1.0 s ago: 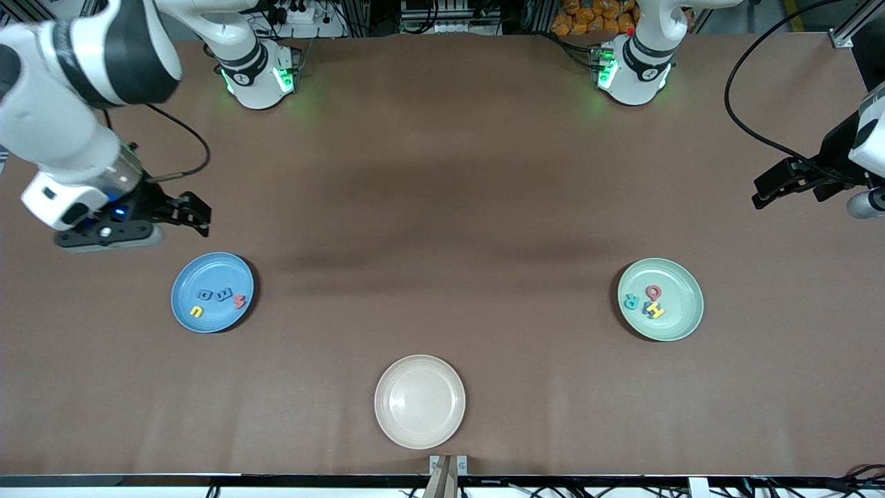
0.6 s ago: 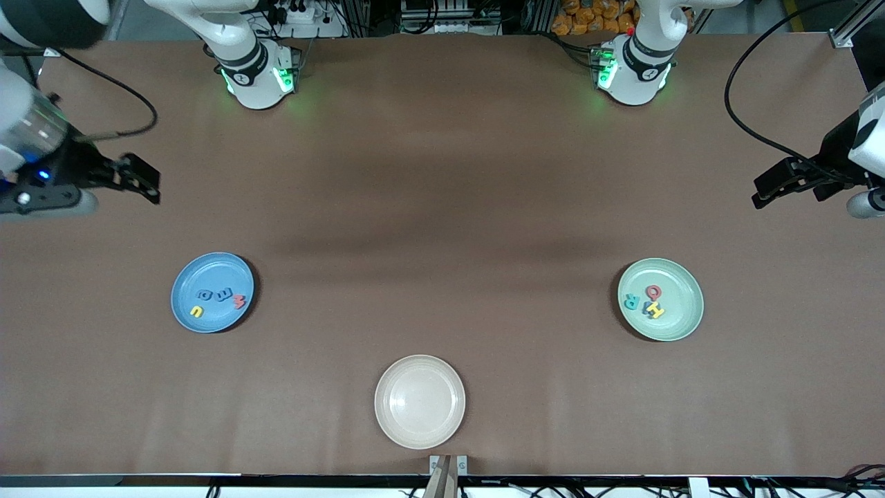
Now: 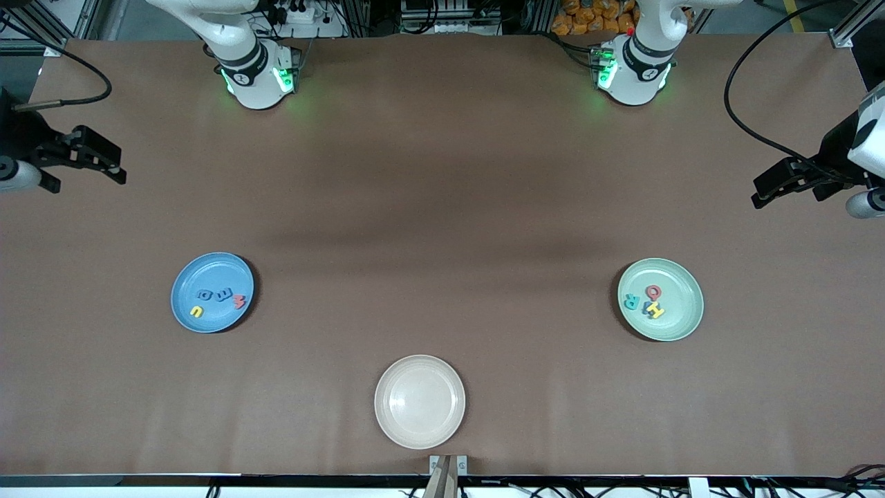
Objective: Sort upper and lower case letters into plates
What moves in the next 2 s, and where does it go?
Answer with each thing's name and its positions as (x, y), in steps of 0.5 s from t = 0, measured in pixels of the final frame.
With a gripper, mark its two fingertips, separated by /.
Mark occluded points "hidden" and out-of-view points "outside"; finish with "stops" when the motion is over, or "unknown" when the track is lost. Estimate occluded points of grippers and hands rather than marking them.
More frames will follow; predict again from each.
robot's left gripper: (757, 204)/(813, 196) (750, 201)/(806, 194) (732, 189)/(789, 184) (739, 177)/(798, 173) (747, 177)/(805, 171)

